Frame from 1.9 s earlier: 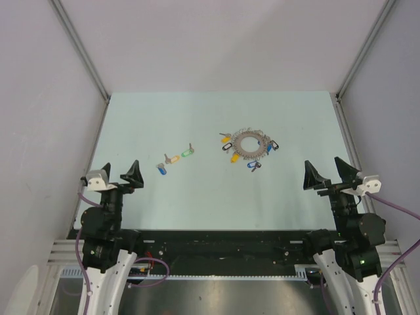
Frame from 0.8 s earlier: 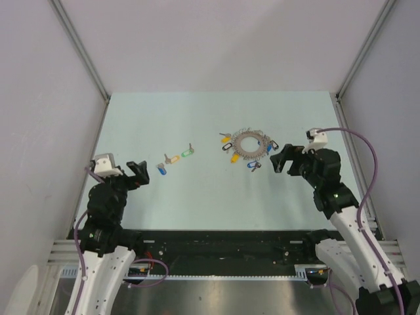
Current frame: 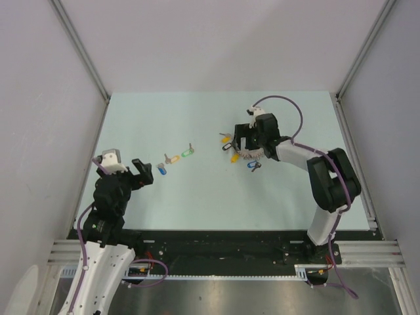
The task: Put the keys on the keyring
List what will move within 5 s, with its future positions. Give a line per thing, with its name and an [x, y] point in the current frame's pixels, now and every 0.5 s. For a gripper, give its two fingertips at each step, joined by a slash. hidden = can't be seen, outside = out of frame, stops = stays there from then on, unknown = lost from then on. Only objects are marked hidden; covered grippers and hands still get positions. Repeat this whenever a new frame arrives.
metal ring disc with tagged keys: [249, 145] [248, 145] [239, 156] [235, 190] [235, 193] [235, 194] [235, 194] [235, 194] [239, 193] [242, 193] [245, 191]
robot's left gripper: [127, 169]/[149, 164] [127, 169]/[149, 164] [127, 169]/[150, 164] [128, 168]/[150, 164] [128, 169]/[150, 165] [128, 169]/[151, 166] [128, 169]/[151, 166] [129, 169]/[151, 166] [132, 168]/[154, 166] [156, 164]/[176, 170] [188, 169]/[206, 182]
robot's right gripper: [233, 144]/[251, 141] [226, 150]/[243, 147] [214, 169]/[230, 161] [218, 207]/[232, 195] [222, 180]/[239, 173] [216, 181]/[224, 178] [217, 184]/[220, 183] [218, 185]/[220, 185] [220, 186]/[220, 186] [227, 183]/[227, 183] [233, 179]/[233, 179]

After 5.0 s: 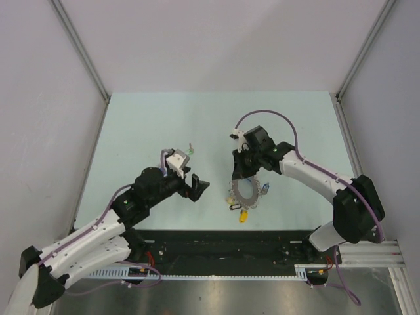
metal ring disc with tagged keys: [245, 191] [251, 193] [251, 194] [251, 195] [251, 195] [251, 195] [251, 195] [251, 195] [252, 195] stops
robot's left gripper: [191, 169]/[208, 182] [182, 161]/[201, 172] [176, 165]/[196, 175] [191, 170]/[209, 184] [215, 177]/[227, 193] [224, 186]/[231, 197] [227, 188]/[234, 197] [228, 190]/[233, 197] [230, 190]/[233, 196] [234, 194]/[234, 195] [237, 197]/[237, 197]
robot's right gripper: [233, 178]/[233, 178] [234, 181]/[234, 181] [231, 191]/[232, 191] [235, 173]/[245, 167] [259, 173]/[271, 173] [258, 175]/[270, 174] [258, 177]/[270, 176] [258, 178]/[270, 178] [257, 179]/[269, 179] stops

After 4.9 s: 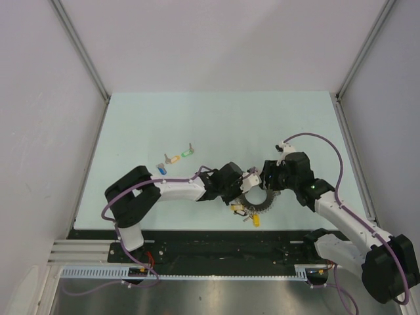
metal ring disc with tagged keys: [255, 196] [253, 196] [248, 196] [244, 196] [239, 196] [238, 196] [236, 196] [234, 193] stops
robot's left gripper: [237, 197]/[237, 197] [235, 195]/[235, 195] [235, 185]/[235, 185] [235, 180]/[235, 180] [236, 183]/[236, 183] [235, 184]/[235, 184] [234, 181]/[234, 184] [222, 167]/[229, 181] [221, 165]/[228, 173] [225, 169]/[231, 177] [226, 171]/[231, 177]
robot's right gripper: [256, 181]/[267, 180] [251, 186]/[262, 184] [239, 186]/[250, 177] [243, 180]/[250, 170] [239, 183]/[242, 176] [237, 184]/[238, 181] [235, 182]/[235, 182] [234, 180]/[234, 180] stops

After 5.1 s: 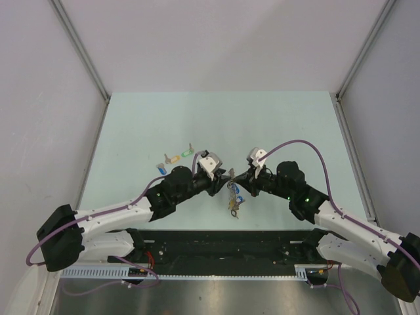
metal ring disc with tagged keys: [234, 192] [234, 192] [231, 190] [226, 187] [226, 188] [226, 196] [225, 197] [224, 197] [224, 197] [227, 195] [228, 195]
robot's left gripper: [226, 171]/[231, 176] [227, 171]/[233, 177] [231, 174]/[231, 174] [226, 172]/[226, 172] [226, 175]/[226, 175] [228, 179]/[228, 179] [228, 180]/[228, 180] [228, 181]/[228, 181] [223, 173]/[228, 181] [196, 155]/[214, 166] [150, 163]/[164, 159]

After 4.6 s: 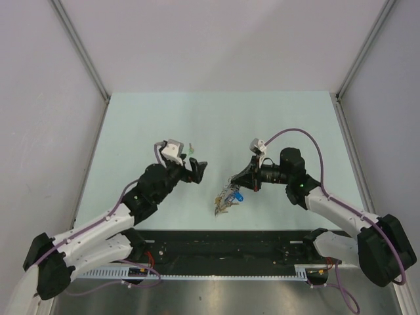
metal ring disc with tagged keys: [227, 195] [228, 195] [229, 195] [229, 195] [229, 195] [233, 196] [239, 197] [244, 198] [241, 199] [235, 198] [225, 193]
key with blue tag: hidden hidden [161, 169] [161, 169] [163, 168] [188, 170] [221, 172] [249, 174] [246, 180] hidden hidden
robot's left gripper: [186, 155]/[206, 161] [146, 163]/[159, 158] [152, 159]/[159, 159] [156, 163]/[160, 163] [158, 166]/[158, 166] [170, 153]/[170, 153] [229, 157]/[229, 157] [245, 171]/[245, 171] [234, 179]/[238, 182] [208, 153]/[221, 162] [212, 147]/[219, 167]
robot's right gripper: [231, 180]/[231, 180] [233, 180]/[233, 180] [234, 180]/[234, 180] [234, 180]/[234, 180] [234, 180]/[234, 180] [237, 180]/[237, 180] [247, 182]/[247, 182] [249, 183]/[249, 183] [247, 183]/[247, 183] [239, 182]/[239, 182] [229, 177]/[229, 177]

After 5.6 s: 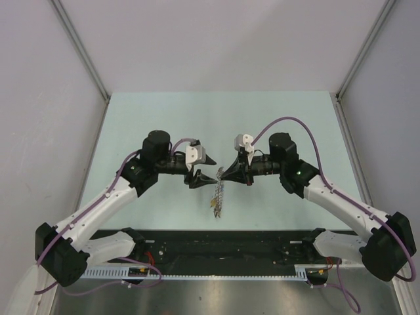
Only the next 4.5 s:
metal ring disc with tagged keys: [219, 191] [218, 191] [218, 190] [215, 190] [207, 190] [203, 192] [202, 189] stops
robot's left gripper: [216, 164]/[217, 181] [218, 171]/[218, 178] [217, 177]/[218, 177] [215, 176]/[215, 176] [203, 182]/[203, 182] [199, 175]/[199, 175] stops
robot's right gripper: [221, 176]/[221, 176] [219, 177]/[219, 177] [218, 176]/[218, 176] [219, 179]/[221, 166] [230, 163]/[241, 149] [234, 171]/[245, 165] [237, 173]/[249, 171] [233, 183]/[244, 182] [237, 180]/[244, 179] [235, 175]/[240, 173]

